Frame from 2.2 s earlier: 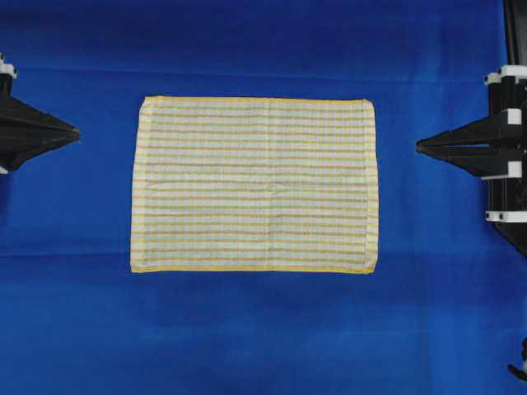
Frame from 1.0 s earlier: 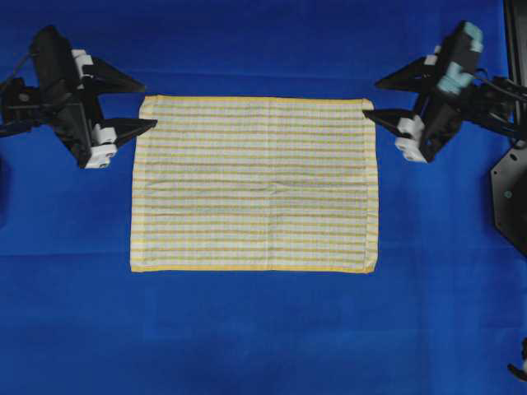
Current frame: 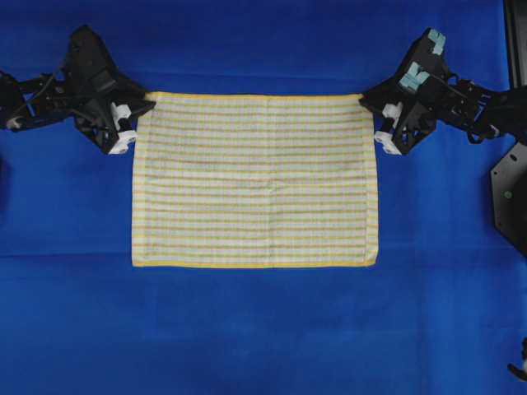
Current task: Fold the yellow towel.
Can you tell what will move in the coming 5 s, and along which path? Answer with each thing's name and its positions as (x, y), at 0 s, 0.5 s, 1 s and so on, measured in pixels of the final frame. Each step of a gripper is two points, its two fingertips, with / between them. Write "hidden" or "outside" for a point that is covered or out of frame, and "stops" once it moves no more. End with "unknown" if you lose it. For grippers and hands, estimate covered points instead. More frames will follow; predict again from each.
yellow checked towel: (255, 180) (256, 177) (258, 178) (258, 193) (257, 211) (257, 218) stops
robot's left gripper: (144, 95)/(150, 107) (150, 100)/(152, 104) (149, 94)/(151, 99) (155, 146)/(156, 151) (148, 206)/(147, 212) (139, 216)/(139, 222) (147, 219)/(147, 226) (148, 188)/(149, 223) (150, 159)/(155, 191) (150, 159)/(156, 189) (153, 179)/(154, 183)
robot's right gripper: (363, 102)/(372, 92) (367, 96)/(372, 90) (378, 92)/(383, 85) (375, 138)/(379, 131) (376, 202)/(377, 195) (372, 223)/(373, 215) (366, 231)/(367, 222) (364, 241)/(368, 199) (365, 192)/(380, 156) (362, 188)/(377, 156) (367, 179)/(369, 173)

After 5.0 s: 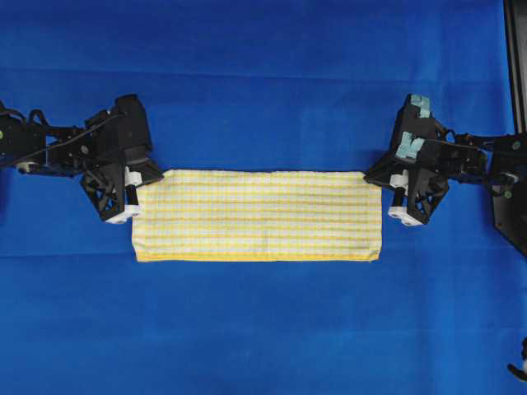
yellow checked towel: (257, 216) (261, 207) (268, 196) (290, 178) (311, 160) (317, 155) (311, 159) (299, 166) (286, 172) (271, 176) (259, 180)
robot's left gripper: (153, 179)/(154, 183) (155, 179)/(155, 183) (166, 198)/(166, 202) (242, 243)/(242, 248) (302, 258)/(302, 264) (328, 262)/(328, 268) (330, 262)/(331, 267) (310, 270)/(310, 275) (274, 274)/(274, 278) (264, 273)/(264, 278) (256, 256)/(255, 295)
robot's right gripper: (367, 179)/(369, 172) (370, 173)/(372, 167) (375, 161)/(377, 154) (349, 80)/(353, 74) (329, 31)/(333, 26) (317, 23)/(322, 17) (306, 23)/(310, 17) (293, 36)/(297, 30) (256, 44)/(260, 38) (250, 49)/(254, 41) (239, 66)/(253, 33)

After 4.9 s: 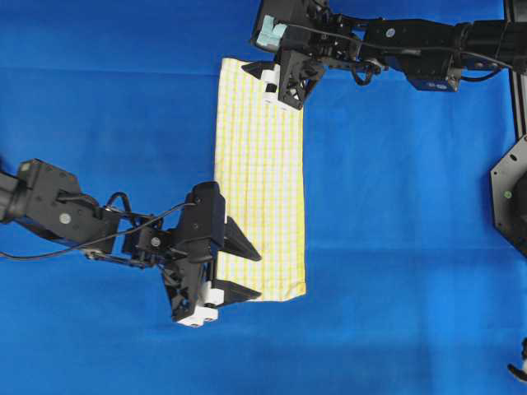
yellow checked towel: (259, 180) (259, 180) (259, 180) (259, 180) (259, 180) (259, 180) (259, 179) (256, 173) (254, 166) (253, 179) (253, 208)
robot's left gripper: (260, 256)/(259, 297) (228, 198)/(230, 235) (214, 117)/(221, 153) (212, 107)/(220, 143) (210, 59)/(228, 96) (217, 49)/(237, 83) (224, 64)/(231, 74) (228, 67)/(231, 71) (230, 47)/(232, 51) (221, 97)/(223, 101) (221, 193)/(222, 198)
robot's right gripper: (238, 68)/(252, 35) (283, 60)/(299, 26) (327, 103)/(343, 67) (317, 110)/(334, 72) (295, 80)/(317, 50) (285, 79)/(309, 55) (287, 77)/(303, 61) (287, 73)/(292, 68) (287, 53)/(292, 48) (284, 90)/(288, 84) (286, 180)/(289, 173)

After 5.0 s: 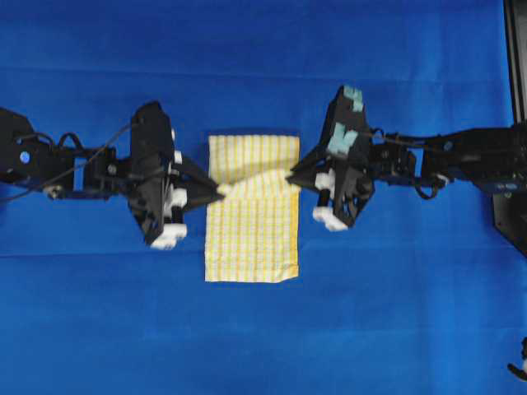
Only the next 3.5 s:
yellow checked towel: (253, 208) (252, 221) stops
robot's left gripper: (221, 192)/(222, 197) (218, 245)/(218, 251) (218, 254)/(218, 259) (214, 234)/(214, 255) (177, 211)/(171, 258) (106, 177)/(93, 228) (66, 152)/(57, 201) (63, 150)/(55, 199)
robot's right gripper: (286, 179)/(289, 172) (286, 225)/(288, 217) (284, 235)/(286, 227) (280, 255)/(289, 214) (331, 232)/(330, 182) (418, 209)/(410, 154) (451, 196)/(446, 143) (443, 194)/(439, 143)

